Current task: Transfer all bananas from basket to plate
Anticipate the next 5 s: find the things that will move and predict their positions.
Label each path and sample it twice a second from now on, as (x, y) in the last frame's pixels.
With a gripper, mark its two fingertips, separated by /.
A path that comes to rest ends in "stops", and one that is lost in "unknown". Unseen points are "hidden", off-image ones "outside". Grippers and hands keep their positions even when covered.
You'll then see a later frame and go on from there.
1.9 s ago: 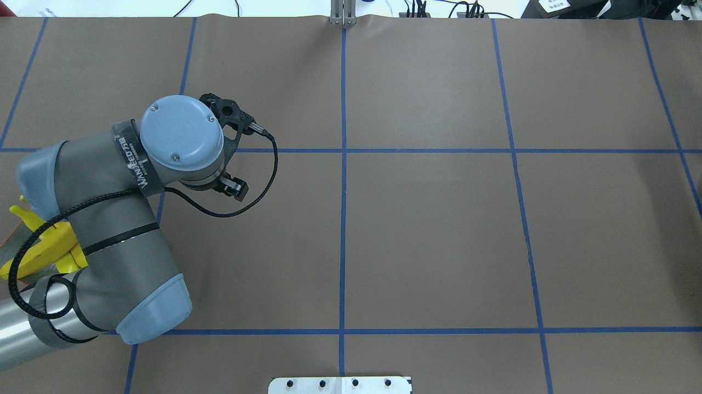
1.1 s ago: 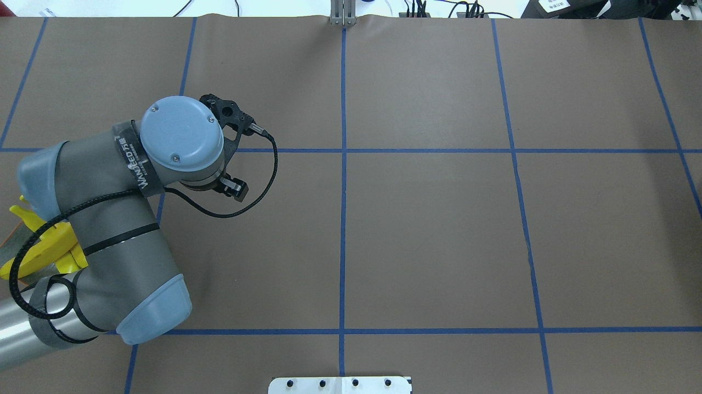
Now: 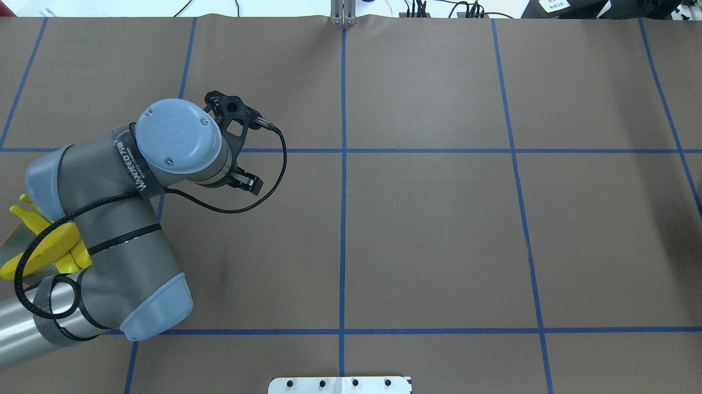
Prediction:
yellow banana: hidden (677, 104) (625, 94) (598, 99) (571, 105) (559, 96) (543, 91) (519, 96) (507, 101) (506, 105) (505, 107)
robot's left gripper: (203, 164)/(245, 185) (231, 166)/(274, 181) (261, 168)/(304, 176) (287, 171)/(330, 170) (314, 179)/(356, 170) (359, 196)/(396, 175) (402, 190)/(442, 158) (419, 184)/(460, 148) (426, 174)/(462, 132) (448, 152)/(482, 102) (458, 142)/(490, 91)
robot's right gripper: outside (695, 71)/(697, 76) (628, 59)/(626, 67) (577, 76)/(573, 86) (560, 71)/(552, 86) (560, 50)/(549, 68) (539, 49)/(528, 68) (510, 52)/(501, 71) (495, 62)/(487, 81) stops

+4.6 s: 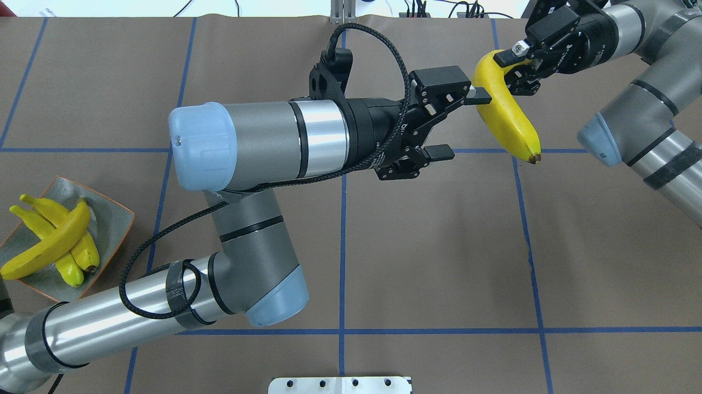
yellow banana: (506, 106) (505, 107) (505, 107) (505, 107) (504, 108) (501, 110) (496, 109) (475, 104) (441, 101) (373, 114) (278, 109)
robot's left gripper: (452, 149)/(486, 99) (459, 141)/(491, 88) (471, 135)/(502, 81) (485, 131)/(519, 77) (494, 127)/(522, 83) (500, 121)/(516, 98) (499, 122)/(515, 99) (493, 118)/(508, 94) (440, 111)/(455, 92) (373, 123)/(389, 111) (280, 116)/(295, 107)
robot's right gripper: (495, 63)/(487, 83) (496, 63)/(487, 82) (494, 64)/(485, 84) (494, 65)/(485, 84) (495, 63)/(485, 83) (495, 64)/(486, 84) (515, 49)/(492, 97) (545, 42)/(518, 90) (593, 22)/(577, 61) outside/(641, 27) (665, 16)/(691, 23)

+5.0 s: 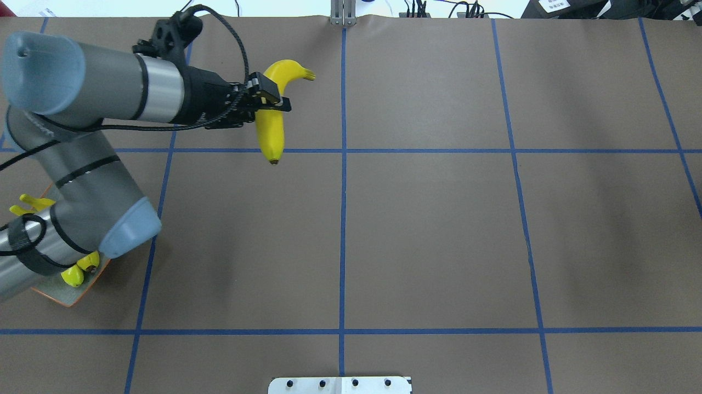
yellow banana: (273, 108) (189, 124) (104, 140) (42, 159) (18, 176) (14, 194) (18, 205) (23, 216) (25, 222) stops
robot's left gripper: (275, 115)/(290, 106) (160, 115)/(175, 110) (84, 136)/(100, 139) (38, 161)/(54, 169) (7, 182)/(24, 191) outside/(12, 213) (2, 222)/(18, 230) (13, 230)/(29, 237) (12, 232)/(28, 240) (15, 233)/(30, 240) (18, 231)/(35, 238)
robot's right gripper: (667, 17)/(694, 23) (698, 29)/outside outside outside outside outside outside outside stops

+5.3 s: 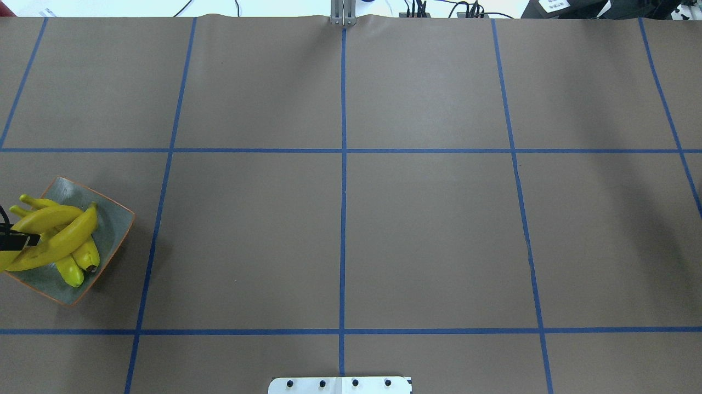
robot's left gripper: (16, 231)/(35, 239) (4, 226)/(39, 241) (9, 223)/(44, 239) (8, 218)/(43, 233) outside/(18, 214) outside outside outside outside outside outside

